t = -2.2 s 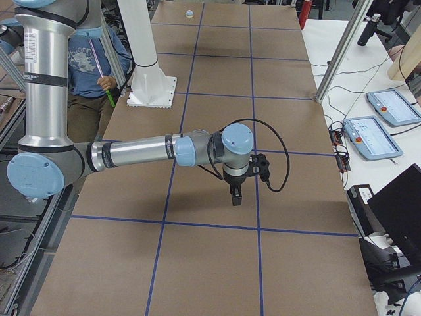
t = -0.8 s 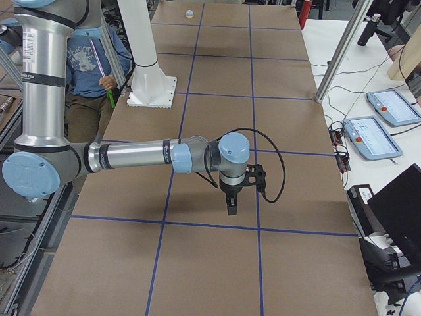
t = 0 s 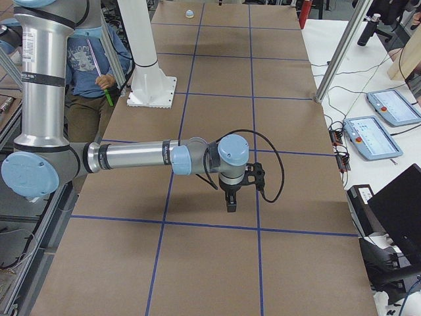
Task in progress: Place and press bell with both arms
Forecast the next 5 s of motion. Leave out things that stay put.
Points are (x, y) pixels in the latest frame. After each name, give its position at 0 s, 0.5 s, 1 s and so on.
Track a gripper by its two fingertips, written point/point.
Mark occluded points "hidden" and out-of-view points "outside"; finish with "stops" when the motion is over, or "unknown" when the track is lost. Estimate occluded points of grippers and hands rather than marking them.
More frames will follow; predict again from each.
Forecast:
small blue and white bell: (189, 14) (189, 14) (189, 14) (189, 14) (189, 14) (189, 14) (189, 14) (190, 14) (190, 14) (195, 14) (209, 17)
robot's left gripper: (217, 2)/(216, 8) (199, 6)/(199, 12) (186, 7)/(188, 11) (187, 8)/(188, 13) (187, 11)/(188, 16) (187, 11)/(187, 16) (187, 12)/(188, 17) (188, 12)/(188, 17) (188, 14)/(188, 18) (193, 14)/(193, 18) (207, 16)/(207, 20)
robot's right gripper: (228, 183)/(230, 206) (229, 180)/(231, 202) (228, 179)/(230, 201) (226, 179)/(228, 202) (225, 179)/(228, 201) (225, 178)/(227, 200) stops

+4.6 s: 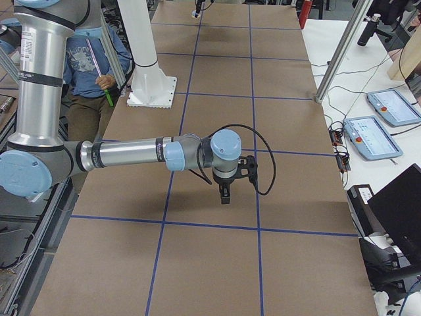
small blue and white bell: (196, 14) (213, 17) (225, 30) (229, 51) (232, 74) (233, 87) (233, 90) (233, 93) stops
robot's left gripper: (195, 14)/(195, 18) (211, 17)/(211, 21) (225, 30)/(225, 34) (228, 55)/(229, 59) (233, 78)/(233, 84) (234, 87)/(234, 94) (234, 89)/(234, 96) (234, 91)/(234, 98) (239, 84)/(240, 92) (237, 64)/(238, 70) (233, 47)/(233, 53)
robot's right gripper: (222, 177)/(224, 199) (223, 176)/(226, 198) (223, 176)/(226, 197) (223, 175)/(226, 196) (222, 175)/(226, 196) (222, 176)/(225, 197) (222, 176)/(225, 197) (222, 176)/(225, 197) (236, 162)/(240, 182) (252, 124)/(253, 140) (240, 95)/(238, 106)

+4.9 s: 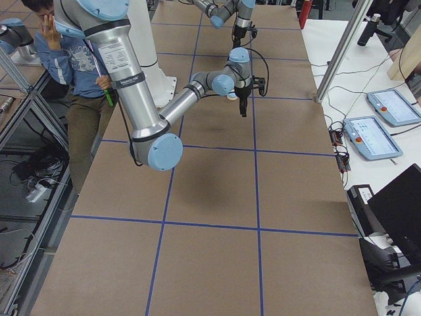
robot's left gripper: (233, 50)/(233, 55) (233, 42)/(233, 47) (232, 39)/(232, 44) (232, 38)/(231, 44) (232, 38)/(231, 43) (232, 38)/(231, 43) (232, 38)/(231, 43) (231, 37)/(231, 42) (231, 31)/(230, 35) (230, 12)/(228, 17) outside/(228, 4)
robot's right gripper: (242, 100)/(241, 111) (236, 84)/(234, 91) (233, 88)/(233, 88) (231, 89)/(231, 89) (231, 90)/(231, 90) (231, 92)/(231, 92) (233, 85)/(233, 85) (235, 95)/(235, 95) (239, 123)/(239, 123) (238, 158)/(238, 162) (227, 174)/(230, 193)

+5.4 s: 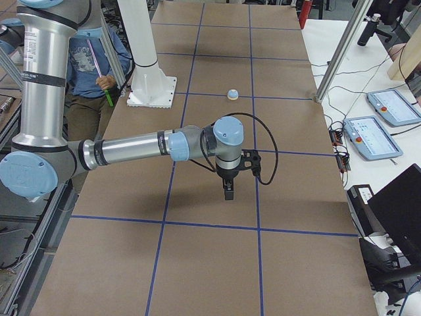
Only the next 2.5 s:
robot's right gripper: (227, 176)/(229, 197) (230, 179)/(232, 200) (231, 182)/(233, 203) (233, 184)/(236, 206) (237, 181)/(241, 202) (239, 180)/(244, 201)

